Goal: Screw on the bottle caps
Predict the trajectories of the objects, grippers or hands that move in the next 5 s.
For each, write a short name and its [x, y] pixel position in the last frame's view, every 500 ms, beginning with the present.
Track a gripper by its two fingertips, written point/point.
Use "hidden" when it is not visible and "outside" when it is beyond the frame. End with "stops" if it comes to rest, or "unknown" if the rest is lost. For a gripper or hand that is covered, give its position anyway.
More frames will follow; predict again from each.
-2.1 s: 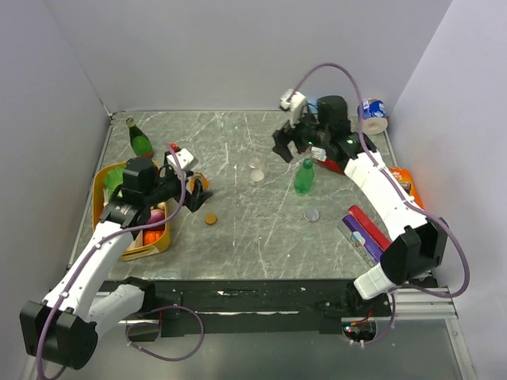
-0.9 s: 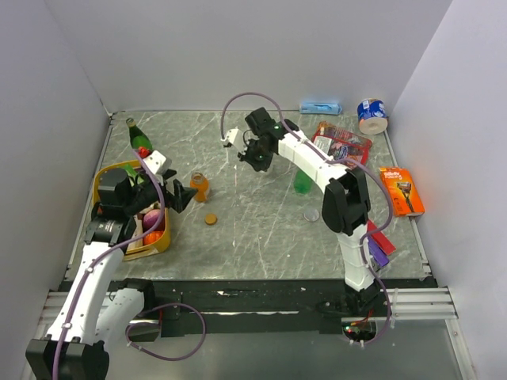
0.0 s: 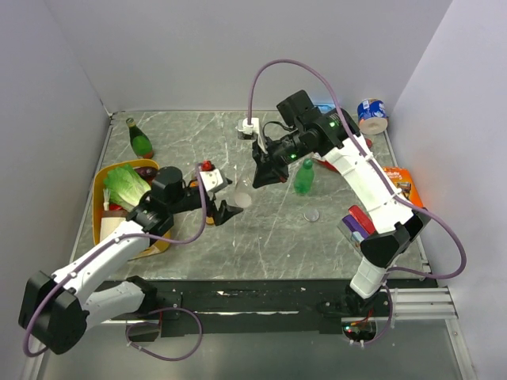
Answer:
clear glass jar: [249, 188] [244, 191] [240, 192] [233, 200] [230, 207] [230, 205] [231, 203] [231, 203] [232, 208] [236, 218] [241, 219]
silver lid: [311, 215] [311, 215] [311, 215] hidden hidden hidden hidden hidden hidden hidden [255, 213]
robot's left gripper: [232, 183]/[243, 209] [249, 186]/[254, 210] [248, 188]/[254, 211] [237, 198]/[242, 221] [228, 204]/[233, 227] [228, 202]/[234, 225] [228, 201]/[234, 223] [228, 201]/[234, 223] [229, 202]/[235, 224] [244, 208]/[246, 232] [247, 205]/[249, 229]
robot's right gripper: [253, 186]/[253, 186] [249, 188]/[249, 188] [252, 197]/[252, 175] [296, 218]/[294, 196] [312, 224]/[305, 206] [314, 222]/[306, 205] [314, 221]/[307, 206] [314, 223]/[309, 209] [311, 215]/[307, 201] [271, 210]/[266, 191] [261, 221]/[254, 203]

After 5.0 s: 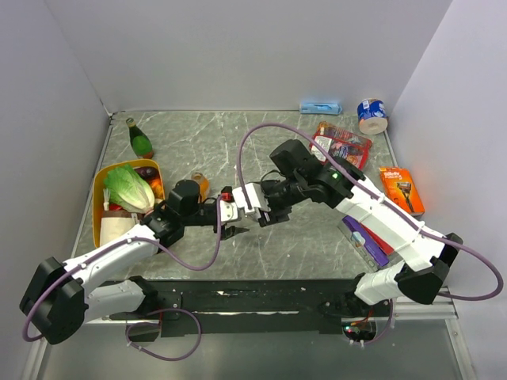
clear glass jar: [241, 219] [238, 219] [236, 219] [236, 217] [235, 215] [235, 212] [234, 208] [235, 207] [239, 216] stops
silver lid: [255, 213] [250, 211] [247, 210] [246, 207] hidden hidden hidden [242, 194] [250, 207] hidden hidden
robot's left gripper: [247, 205]/[249, 229] [244, 207]/[248, 231] [244, 207]/[248, 231] [243, 207]/[248, 230] [239, 207]/[246, 229] [238, 205]/[247, 226] [240, 194]/[249, 216] [240, 194]/[249, 217] [245, 204]/[248, 228] stops
robot's right gripper: [260, 221]/[254, 202] [255, 216]/[250, 198] [252, 219]/[246, 201] [250, 216]/[246, 198] [246, 214]/[246, 197] [243, 209]/[246, 194] [241, 211]/[247, 185] [265, 211]/[272, 185] [267, 219]/[256, 189] [261, 225]/[245, 198] [259, 221]/[246, 200]

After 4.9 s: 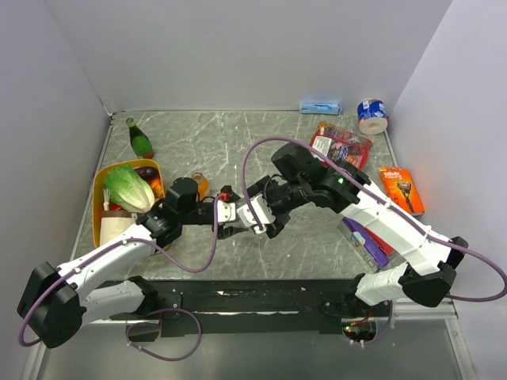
clear glass jar: [242, 218] [241, 214] [240, 203] [240, 205] [242, 210] [242, 214] [242, 214] [242, 211] [242, 204] [243, 196] [244, 189]
robot's left gripper: [247, 204]/[248, 229] [247, 203]/[248, 228] [239, 191]/[247, 213] [238, 189]/[248, 211] [244, 202]/[247, 226] [247, 206]/[246, 231] [248, 204]/[247, 230] [249, 203]/[248, 228] [242, 196]/[249, 219] [241, 187]/[251, 208] [237, 182]/[250, 201]
robot's right gripper: [259, 221]/[246, 199] [256, 217]/[246, 200] [245, 200]/[248, 185] [245, 198]/[252, 177] [270, 223]/[261, 192] [257, 217]/[246, 192] [259, 220]/[248, 197] [257, 216]/[249, 197] [246, 203]/[248, 186] [244, 191]/[250, 177] [241, 182]/[252, 172]

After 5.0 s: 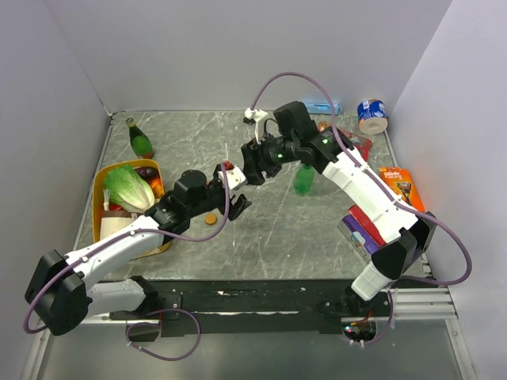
clear glass jar: [244, 189] [240, 199] [242, 208] [242, 210] [242, 209] [241, 201] [242, 193] [242, 190] [242, 186] [271, 183] [299, 200]
silver lid: hidden [249, 187] [253, 200] [253, 203] [253, 202] hidden hidden hidden hidden hidden hidden
robot's left gripper: [237, 182]/[250, 201] [242, 191]/[249, 214] [249, 199]/[249, 224] [249, 199]/[249, 224] [249, 199]/[249, 224] [244, 194]/[250, 217] [240, 182]/[252, 202] [238, 180]/[252, 199] [236, 178]/[252, 195] [228, 176]/[249, 195] [220, 184]/[240, 204]
robot's right gripper: [241, 182]/[253, 172] [276, 194]/[280, 169] [261, 208]/[255, 178] [260, 213]/[250, 186] [255, 210]/[249, 191] [247, 202]/[247, 184] [240, 186]/[247, 173] [239, 182]/[247, 170] [237, 177]/[246, 166] [260, 180]/[270, 169] [297, 202]/[306, 190]

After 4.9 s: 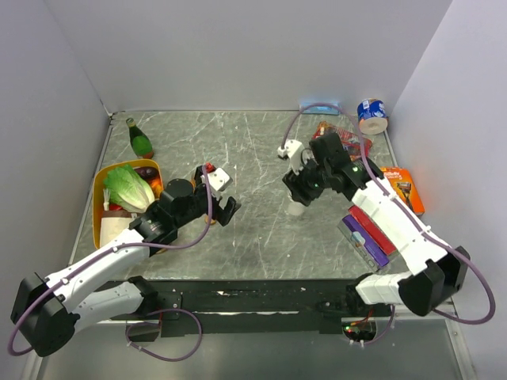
clear glass jar: [299, 199] [303, 207] [302, 205] [297, 211] [297, 211] [297, 211] hidden hidden [297, 211] stops
orange juice bottle: [200, 187] hidden hidden hidden [200, 187] [200, 187] [200, 187] [201, 189] [223, 168] [229, 176] [225, 182]
robot's left gripper: [221, 184]/[240, 204] [219, 181]/[238, 202] [220, 183]/[238, 203] [220, 179]/[238, 200] [175, 140]/[201, 155] [133, 145]/[166, 154] [127, 156]/[159, 163] [131, 157]/[162, 165] [172, 179]/[193, 196] [213, 176]/[226, 199] [221, 179]/[232, 202]
robot's right gripper: [295, 198]/[304, 185] [301, 205]/[310, 194] [298, 203]/[308, 193] [297, 204]/[310, 190] [262, 175]/[274, 156] [206, 178]/[219, 160] [190, 185]/[202, 167] [193, 184]/[198, 175] [227, 160]/[232, 151] [226, 169]/[229, 158] [221, 180]/[224, 169]

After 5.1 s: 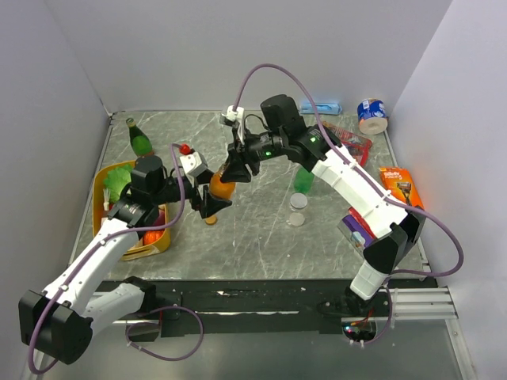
orange juice bottle: [223, 183] [222, 182] [187, 174] [151, 157] [150, 163] [152, 167] [154, 168] [167, 165] [225, 181] [245, 205] [244, 203]
orange cap: [211, 218] [211, 218] [211, 218] [211, 218] hidden hidden hidden [225, 216] [261, 180] [258, 204] hidden
robot's left gripper: [222, 180]/[232, 202] [223, 184]/[229, 201] [187, 174]/[200, 189] [149, 158]/[169, 167] [150, 164]/[169, 173] [151, 168]/[170, 177] [152, 171]/[171, 180] [160, 160]/[177, 170] [228, 182]/[233, 201] [248, 200]/[249, 221] [247, 196]/[249, 217]
robot's right gripper: [221, 179]/[223, 168] [219, 180]/[222, 168] [241, 173]/[242, 150] [227, 218]/[217, 206] [218, 220]/[207, 208] [214, 225]/[205, 215] [215, 224]/[208, 216] [228, 223]/[223, 215] [268, 185]/[266, 170] [266, 211]/[260, 197] [261, 204]/[256, 190]

